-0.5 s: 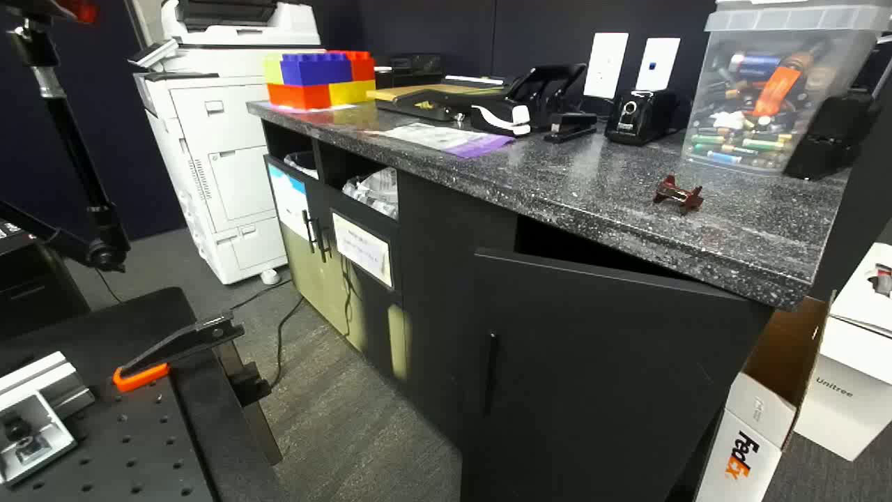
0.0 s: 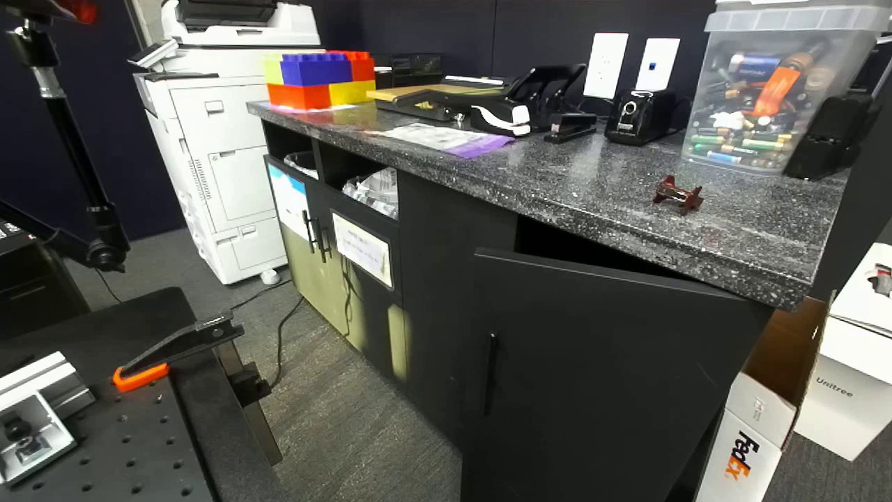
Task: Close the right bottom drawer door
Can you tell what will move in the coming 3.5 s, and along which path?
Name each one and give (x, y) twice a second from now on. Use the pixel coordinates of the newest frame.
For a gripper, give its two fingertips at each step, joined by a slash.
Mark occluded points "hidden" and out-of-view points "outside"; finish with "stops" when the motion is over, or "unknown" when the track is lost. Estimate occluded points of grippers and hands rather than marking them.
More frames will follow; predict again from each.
black cabinet door: (601, 381) (601, 381) (601, 381) (602, 379) (604, 378) (607, 376) (616, 368) (616, 368)
robot gripper: outside outside (410, 343)/(495, 386) (438, 336)/(521, 370) (470, 328)/(550, 351) (501, 320)/(579, 333) (519, 317)/(594, 329) (485, 306)/(548, 321)

